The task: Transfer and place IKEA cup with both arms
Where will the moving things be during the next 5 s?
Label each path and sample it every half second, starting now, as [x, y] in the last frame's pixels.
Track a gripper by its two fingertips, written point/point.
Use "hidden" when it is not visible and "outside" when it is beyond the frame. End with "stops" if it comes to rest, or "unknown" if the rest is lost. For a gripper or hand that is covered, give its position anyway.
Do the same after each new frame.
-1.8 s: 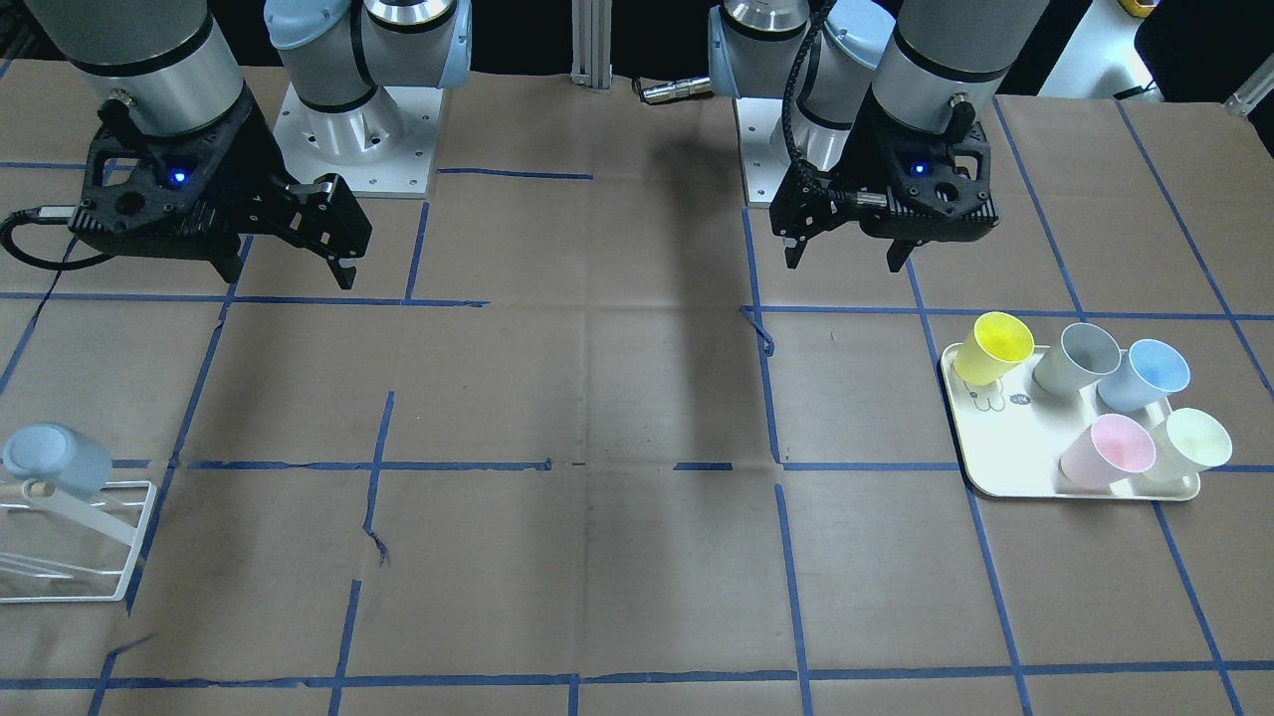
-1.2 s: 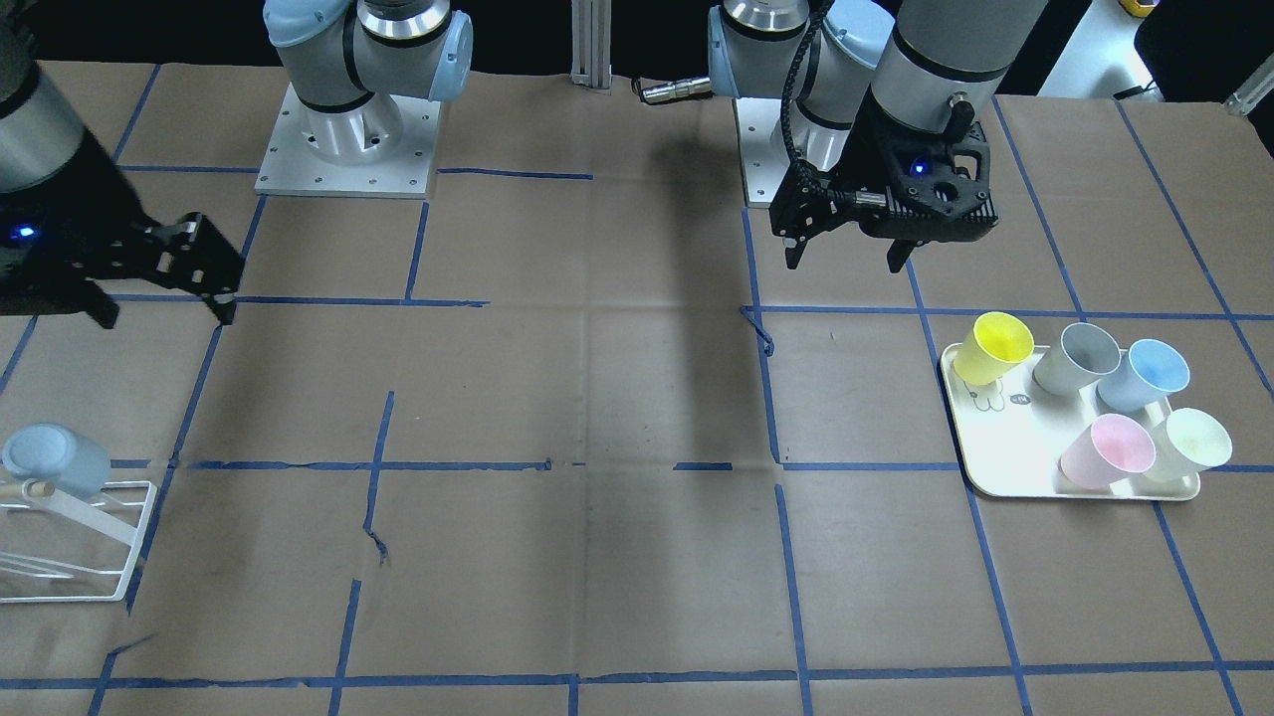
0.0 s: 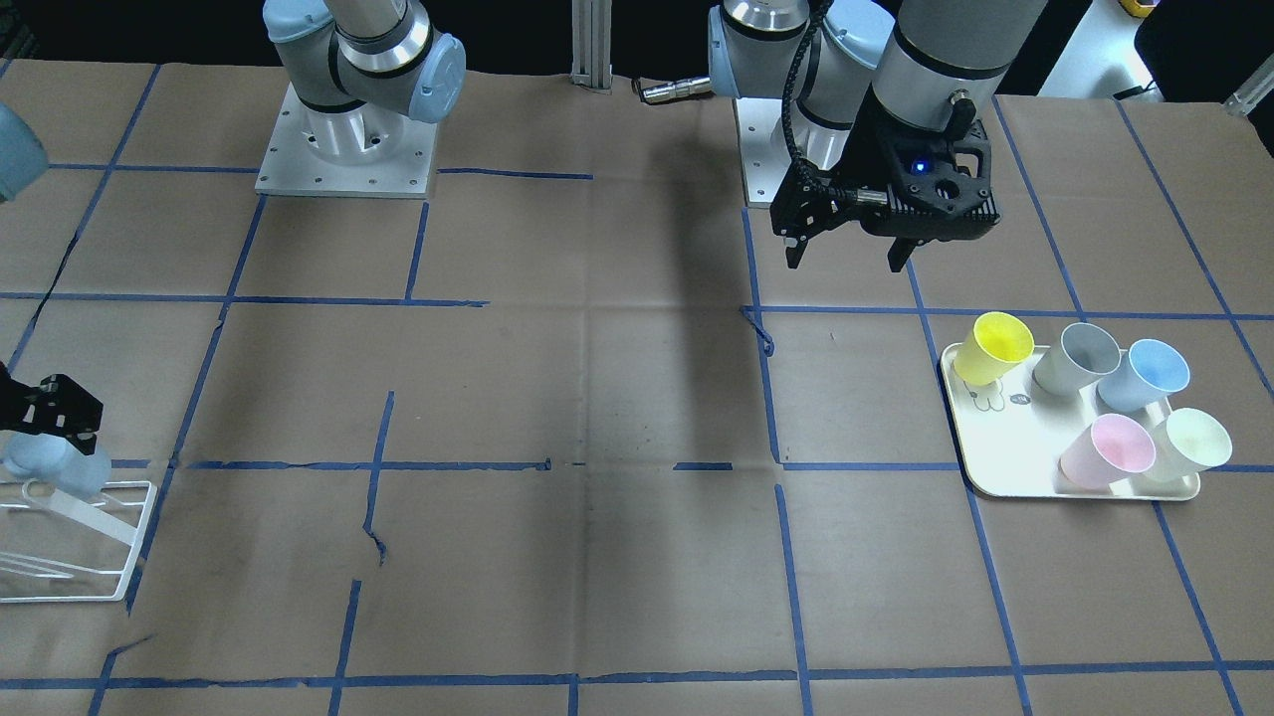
light blue cup: [56, 459] [58, 459] [60, 459] [59, 456] [43, 431] [49, 364] [122, 281] [339, 200] [510, 201] [599, 204] [630, 206]
robot's left gripper: [887, 266]/[795, 262] [887, 266]/[795, 262] [887, 266]/[795, 262] [887, 266]/[795, 262] [887, 268]/[795, 263] [875, 261]/[784, 253] [863, 252]/[774, 251] [831, 248]/[748, 245] [813, 264]/[742, 235] [781, 246]/[737, 195] [748, 221]/[724, 165]
robot's right gripper: [88, 442]/outside [101, 443]/[1, 453] [96, 442]/[0, 450] [91, 440]/[16, 446] [72, 415]/outside [23, 339]/outside [139, 247]/[79, 269] [330, 163]/[311, 204] [494, 177]/[492, 225] [583, 174]/[580, 221] [623, 171]/[620, 217]

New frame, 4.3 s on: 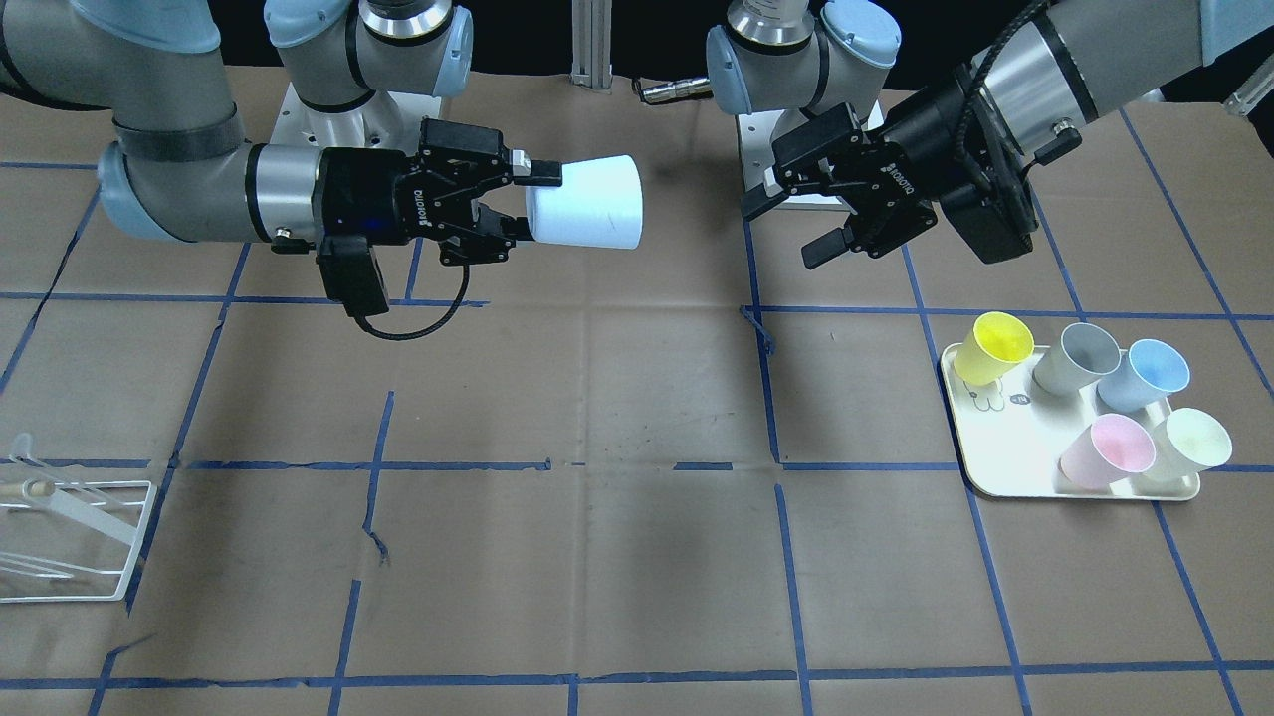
light blue cup: [585, 203] [617, 205] [648, 207] [654, 208] [654, 209] [655, 211] [656, 211] [657, 211] [662, 208] [723, 236] [799, 273]
robot's left gripper: [799, 259]/[742, 215] [757, 227]/[728, 171] [751, 215]/[727, 160] [763, 218]/[741, 168] [750, 221]/[735, 166] [696, 200]/[678, 134] [677, 195]/[661, 146] [664, 182]/[662, 176] [666, 177]/[665, 174] [666, 169]/[665, 166] [701, 203]/[699, 201]
robot's right gripper: [557, 178]/[555, 226] [610, 169]/[606, 215] [625, 180]/[623, 227] [624, 187]/[623, 234] [624, 187]/[624, 234] [624, 186]/[624, 233] [625, 186]/[624, 233] [625, 186]/[625, 233] [614, 180]/[615, 242] [543, 198]/[549, 265] [481, 186]/[464, 254]

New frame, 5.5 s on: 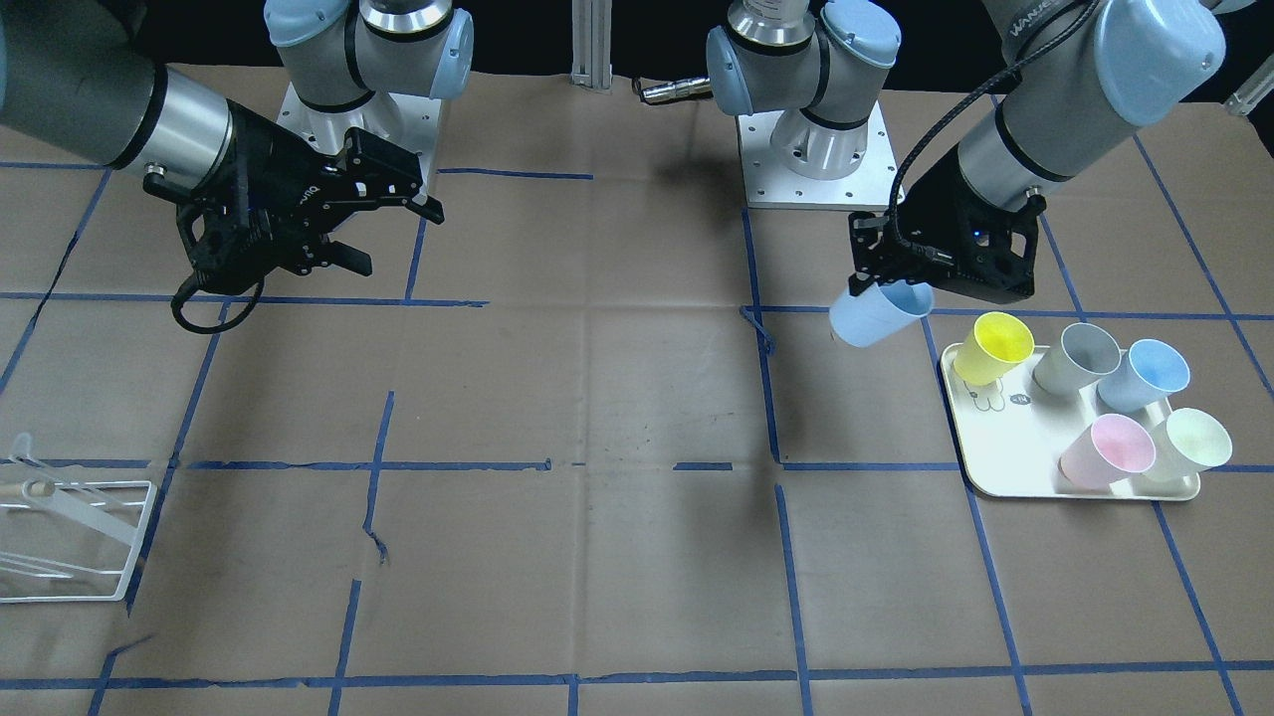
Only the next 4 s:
light blue cup: [880, 312] [955, 370] [1030, 427] [1024, 434] [1013, 434] stops
robot's left gripper: [851, 290]/[848, 289] [972, 354]/[969, 354] [1026, 412]/[1023, 412] [1003, 424]/[1001, 424] [1003, 423]/[989, 419] [1046, 400]/[979, 382] [986, 336]/[898, 326] [887, 277]/[793, 268] [875, 267]/[782, 257]
robot's right gripper: [439, 220]/[376, 265] [397, 264]/[302, 280] [382, 280]/[284, 287] [351, 285]/[247, 285] [359, 285]/[257, 284] stops

